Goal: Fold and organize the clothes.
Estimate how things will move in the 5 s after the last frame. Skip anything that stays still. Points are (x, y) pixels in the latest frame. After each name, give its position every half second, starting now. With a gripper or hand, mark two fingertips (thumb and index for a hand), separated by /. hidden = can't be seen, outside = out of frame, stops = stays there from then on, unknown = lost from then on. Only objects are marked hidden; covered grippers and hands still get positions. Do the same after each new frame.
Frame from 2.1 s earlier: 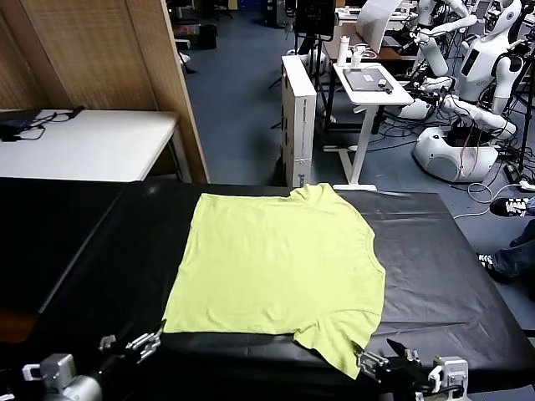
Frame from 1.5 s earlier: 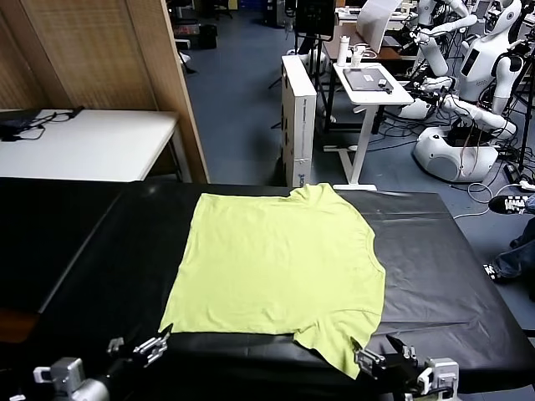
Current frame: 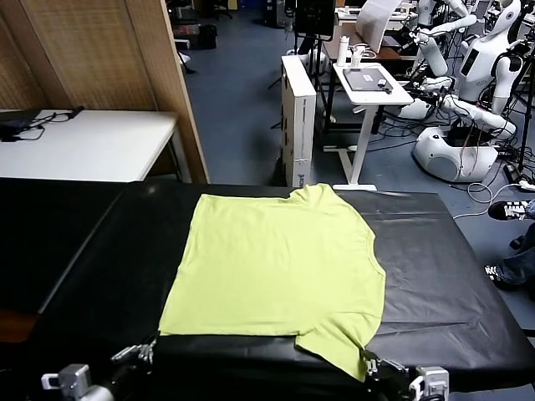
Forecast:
lime green t-shirt: (283, 269) (283, 263) (283, 257) (280, 252) (281, 249) (281, 249) (281, 249) (281, 249) (280, 250) (267, 272) (263, 276)
robot's left gripper: (158, 333)/(161, 333) (153, 318)/(156, 317) (157, 271)/(160, 271) (169, 261)/(172, 261) (171, 257)/(173, 257) (156, 259)/(185, 258) (157, 282)/(188, 281) (164, 286)/(190, 284) (168, 288)/(171, 288) (147, 316)/(150, 316) (127, 328)/(152, 326)
robot's right gripper: (370, 352)/(366, 352) (367, 301)/(364, 301) (363, 262)/(360, 262) (356, 253)/(353, 253) (361, 253)/(349, 255) (387, 263)/(355, 270) (397, 288)/(365, 295) (384, 294)/(375, 296) (374, 314)/(371, 315) (368, 325)/(365, 326) (385, 320)/(350, 330)

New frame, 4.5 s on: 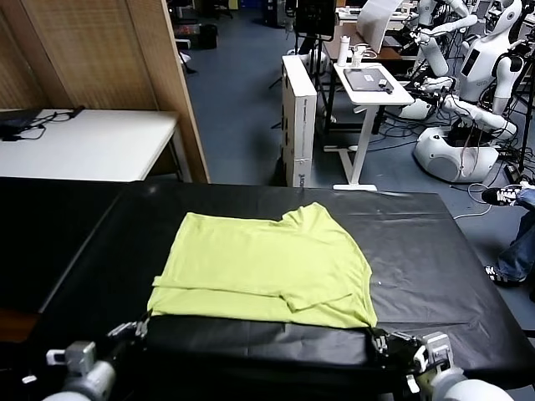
lime green t-shirt: (267, 272) (263, 276) (258, 281) (258, 281) (258, 281) (258, 281) (258, 281) (259, 279) (260, 277) (259, 279) (257, 287)
robot's left gripper: (147, 316)/(150, 316) (127, 328)/(152, 326) (126, 319)/(159, 313) (139, 263)/(168, 259) (150, 226)/(178, 226) (153, 218)/(180, 217) (167, 219)/(192, 218) (178, 222)/(196, 222) (184, 219)/(186, 219) (172, 220)/(175, 220) (174, 247)/(176, 247)
robot's right gripper: (368, 325)/(365, 326) (385, 320)/(350, 330) (382, 273)/(350, 281) (364, 229)/(336, 234) (344, 215)/(318, 220) (337, 215)/(311, 220) (337, 218)/(312, 222) (326, 222)/(321, 223) (325, 212)/(323, 213) (332, 218)/(329, 219) (342, 264)/(340, 265)

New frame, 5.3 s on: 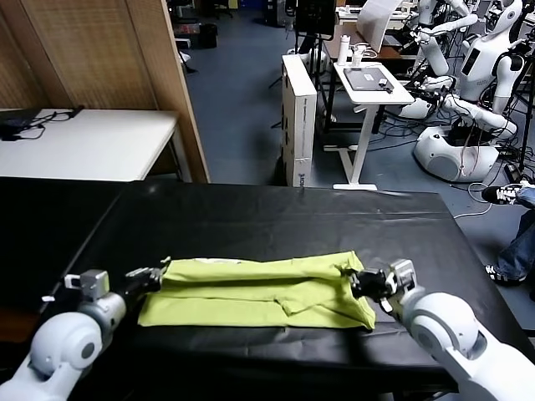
human hand: outside outside outside outside outside outside (532, 236)/(529, 241) (526, 228)/(521, 233) (518, 217)/(511, 223) (518, 215)/(511, 221) (524, 223)/(516, 227)
robot's left gripper: (170, 264)/(173, 264) (159, 283)/(173, 284) (143, 269)/(174, 268) (150, 258)/(179, 256) (152, 264)/(181, 261) (163, 259)/(168, 259) (159, 255)/(166, 254) (135, 265)/(164, 263) (138, 284)/(164, 280) (145, 290)/(171, 286) (158, 289)/(170, 287)
robot's right gripper: (341, 279)/(339, 280) (351, 278)/(329, 288) (366, 250)/(336, 257) (368, 252)/(340, 256) (368, 254)/(340, 258) (354, 254)/(351, 255) (358, 247)/(338, 250) (374, 237)/(345, 243) (390, 245)/(360, 250) (388, 248)/(358, 253) (386, 250)/(356, 254)

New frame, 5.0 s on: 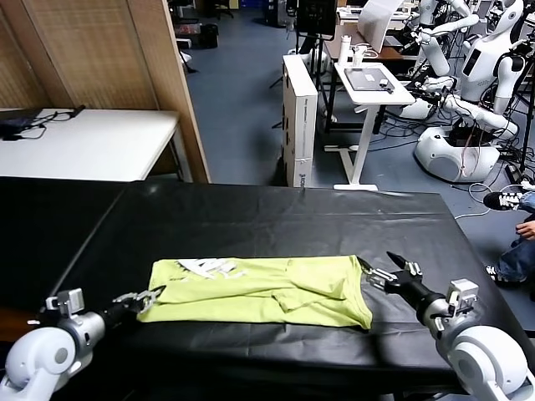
lime green t-shirt: (256, 290) (245, 290) (206, 291) (234, 291) (249, 291) stops
robot's left gripper: (158, 289)/(170, 287) (148, 286)/(152, 286) (114, 270)/(119, 270) (205, 270)/(209, 270) (265, 268)/(268, 269) (277, 270)/(281, 271) (288, 283)/(294, 283) (267, 275)/(294, 276) (201, 263)/(231, 264) (192, 266)/(223, 266) (191, 266)/(221, 266)
robot's right gripper: (386, 250)/(356, 254) (388, 251)/(357, 255) (388, 256)/(357, 260) (404, 268)/(371, 271) (405, 275)/(372, 278) (402, 277)/(369, 280) (393, 278)/(360, 284) (363, 277)/(333, 290) (313, 289)/(289, 317) (301, 309)/(288, 327) (304, 314)/(301, 318)

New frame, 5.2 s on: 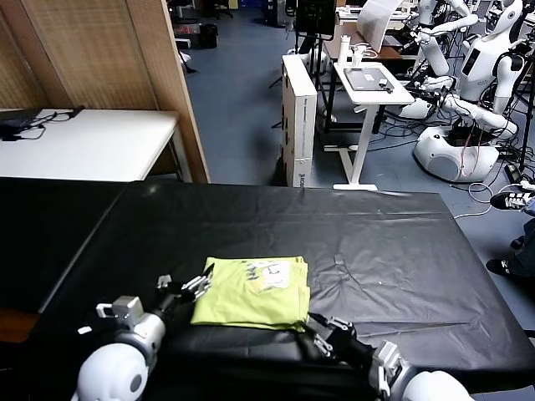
lime green t-shirt: (252, 293) (252, 293) (252, 293) (253, 293) (234, 290) (160, 278) (127, 273) (187, 285) (204, 288) (205, 288) (208, 288)
robot's left gripper: (187, 263)/(218, 263) (186, 272)/(215, 269) (195, 279)/(221, 273) (203, 281)/(219, 276) (207, 274)/(210, 273) (117, 251)/(121, 250) (132, 245)/(137, 244) (235, 268)/(241, 267) (212, 261)/(243, 262) (199, 264)/(232, 264) (183, 263)/(216, 261)
robot's right gripper: (310, 307)/(295, 323) (319, 287)/(290, 310) (321, 278)/(292, 300) (323, 276)/(293, 298) (329, 272)/(299, 292) (338, 272)/(307, 287) (338, 278)/(307, 294) (330, 286)/(301, 301) (311, 285)/(282, 293) (275, 288)/(245, 297) (258, 294)/(251, 296)

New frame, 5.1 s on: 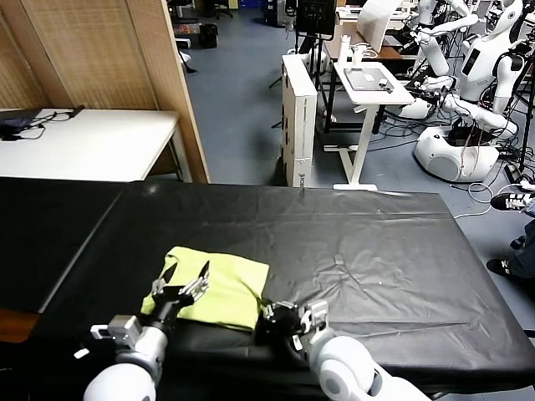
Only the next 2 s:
lime green t-shirt: (209, 287) (244, 288) (260, 287) stops
robot's left gripper: (181, 263)/(214, 261) (168, 261)/(202, 259) (154, 259)/(188, 256) (133, 274)/(170, 271) (124, 294)/(164, 294)
robot's right gripper: (258, 295)/(255, 296) (304, 280)/(301, 281) (332, 268)/(308, 277) (362, 242)/(329, 253) (407, 259)/(367, 269)

